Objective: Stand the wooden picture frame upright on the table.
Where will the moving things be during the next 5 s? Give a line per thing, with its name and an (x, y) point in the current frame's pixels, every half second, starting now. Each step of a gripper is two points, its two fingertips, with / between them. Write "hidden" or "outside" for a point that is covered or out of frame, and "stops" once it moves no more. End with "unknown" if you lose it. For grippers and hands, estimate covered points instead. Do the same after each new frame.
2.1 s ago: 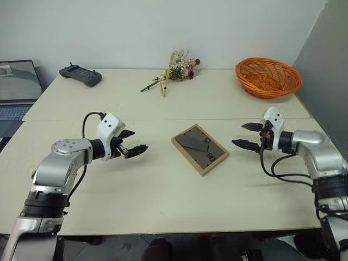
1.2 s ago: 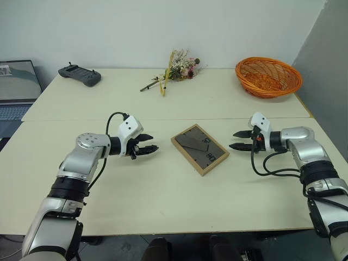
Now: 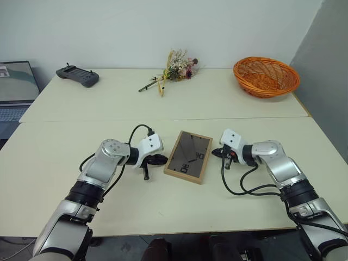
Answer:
wooden picture frame: (189, 156) (188, 159) (187, 161) (184, 164) (179, 168) (173, 170) (170, 173) (169, 170) (164, 163) (160, 165) (157, 158)
left gripper: (167, 160)/(167, 158) (167, 168)/(166, 166) (166, 168)/(165, 168) (171, 170)/(169, 172) (178, 173)/(175, 175) (180, 172)/(177, 175) (175, 175)/(173, 178) (174, 169)/(172, 172) (172, 157)/(170, 160) (170, 162)/(168, 164) (171, 162)/(168, 165)
right gripper: (212, 153)/(212, 151) (205, 152)/(206, 150) (204, 152)/(205, 150) (200, 152)/(200, 151) (192, 154)/(194, 152) (190, 157)/(191, 156) (193, 157)/(194, 155) (194, 155)/(196, 154) (198, 161)/(199, 159) (193, 181)/(194, 180) (180, 180)/(181, 178)

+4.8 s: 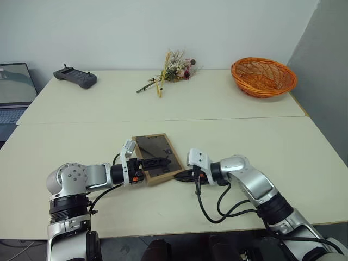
wooden picture frame: (158, 158) (156, 158) (156, 151) (162, 134) (166, 126) (169, 127) (170, 134) (176, 139) (179, 142) (181, 138) (180, 109)
left gripper: (171, 161)/(169, 164) (170, 163)/(167, 166) (164, 163)/(163, 166) (170, 151)/(168, 154) (173, 144)/(172, 147) (175, 146)/(173, 150) (176, 151)/(174, 154) (180, 156)/(178, 159) (183, 159)/(181, 162) (180, 157)/(171, 163) (158, 147)/(141, 134)
right gripper: (173, 177)/(175, 175) (190, 185)/(191, 183) (197, 158)/(198, 156) (186, 142)/(189, 135) (170, 128)/(177, 113) (163, 134)/(171, 114) (200, 138)/(207, 116) (191, 119)/(190, 138) (189, 119)/(189, 128) (189, 122)/(190, 125) (186, 126)/(189, 118)

